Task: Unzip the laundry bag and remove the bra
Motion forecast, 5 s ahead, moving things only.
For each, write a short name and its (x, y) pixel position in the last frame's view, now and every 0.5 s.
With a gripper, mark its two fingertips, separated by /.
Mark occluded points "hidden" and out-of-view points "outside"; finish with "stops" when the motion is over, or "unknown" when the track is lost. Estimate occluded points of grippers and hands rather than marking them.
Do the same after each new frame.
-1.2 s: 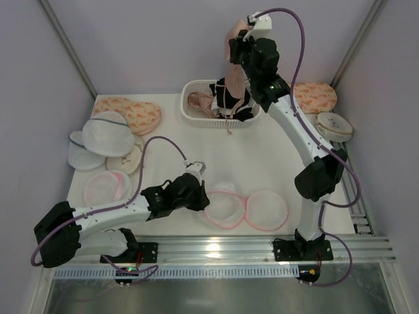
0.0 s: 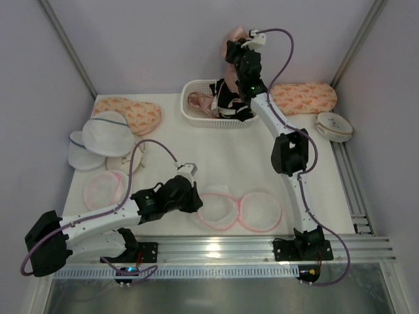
pink satin bra: (234, 64) (226, 84) (221, 89) (216, 89) stops
white mesh laundry bag with pink trim: (238, 210) (237, 210) (235, 209) (232, 208) (226, 203) (219, 198) (222, 196) (244, 189) (261, 184) (247, 188) (237, 193)
robot's left gripper: (202, 203)/(202, 203) (201, 204)/(201, 204) (201, 203)/(201, 203) (199, 197)/(199, 197) (186, 191)/(186, 191) (186, 194)/(186, 194) (190, 194)/(190, 193) (188, 194)/(203, 189) (185, 192)/(200, 186) (176, 192)/(191, 186) (173, 193)/(187, 187)
robot's right gripper: (227, 43)/(227, 43) (218, 81)/(229, 82) (236, 70)/(257, 71) (252, 161)/(274, 165) (256, 192)/(276, 199) (249, 196)/(262, 203) (257, 192)/(257, 193) (284, 175)/(284, 175) (289, 156)/(290, 156) (242, 178)/(242, 178) (221, 212)/(235, 197)

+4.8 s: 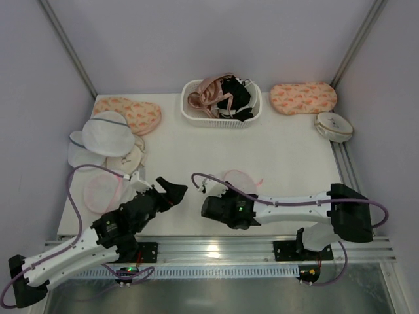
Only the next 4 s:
white mesh laundry bag with pink trim: (240, 192) (234, 195) (236, 196) (236, 198) (176, 169) (151, 172) (150, 175) (150, 175) (141, 169)
robot's left gripper: (171, 193)/(186, 186) (186, 192)/(203, 189) (218, 190)/(237, 192) (228, 197)/(228, 197) (181, 158)/(182, 158) (141, 168)/(141, 167) (135, 188)/(149, 173) (158, 178)/(171, 168) (183, 179)/(196, 177)
robot's right gripper: (229, 201)/(238, 192) (227, 199)/(245, 186) (259, 186)/(281, 184) (262, 187)/(284, 186) (263, 188)/(284, 186) (263, 187)/(284, 185) (266, 186)/(286, 185) (251, 185)/(275, 182) (234, 171)/(254, 171)

